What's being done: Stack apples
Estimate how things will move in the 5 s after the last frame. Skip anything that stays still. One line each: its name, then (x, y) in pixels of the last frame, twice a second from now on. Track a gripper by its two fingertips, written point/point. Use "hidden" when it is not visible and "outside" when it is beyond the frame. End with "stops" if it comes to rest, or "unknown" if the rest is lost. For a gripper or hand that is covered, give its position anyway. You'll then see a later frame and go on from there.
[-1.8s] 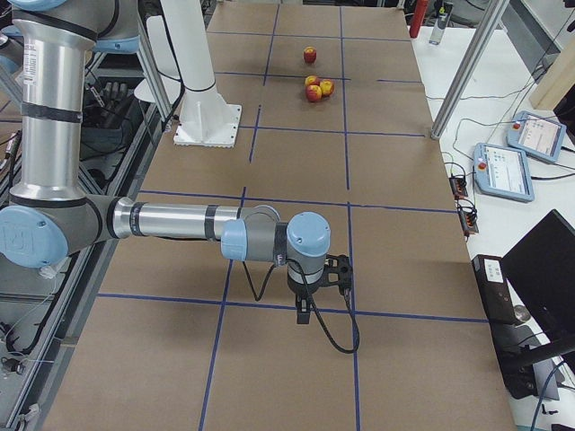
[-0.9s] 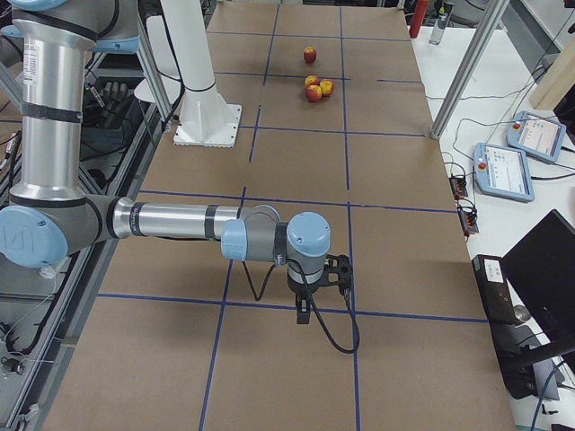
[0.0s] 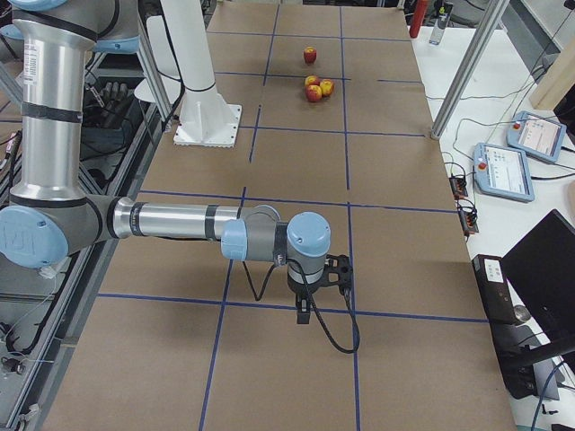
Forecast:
red and yellow apple: (310, 55) (310, 55) (310, 55) (310, 55) (310, 55) (310, 55) (310, 55) (312, 58) (315, 61) (318, 65) (318, 68)
right gripper: outside (325, 27)/(324, 21) (321, 38)/(320, 32) (316, 51)/(315, 44) (313, 56)/(312, 49) (310, 59)/(309, 52) (310, 59)/(309, 53) (313, 61)/(312, 56) (316, 65)/(315, 59) (320, 68)/(318, 62) (320, 72)/(318, 66)

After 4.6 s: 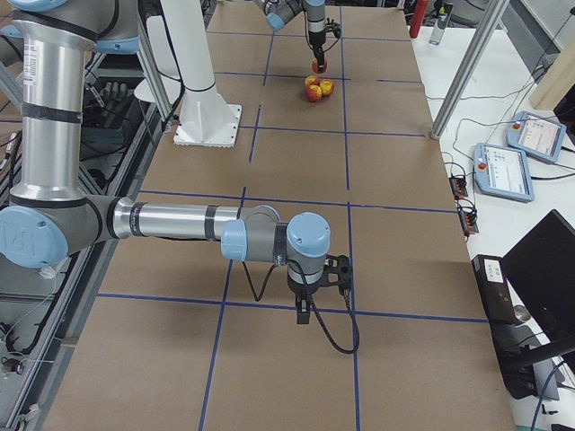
right gripper: (321, 69)/(319, 63) (320, 73)/(318, 66) (319, 76)/(318, 70) (319, 79)/(317, 73) (320, 79)/(318, 72) (320, 80)/(318, 72) (324, 75)/(321, 67) (332, 59)/(329, 51) (333, 37)/(332, 30) outside outside

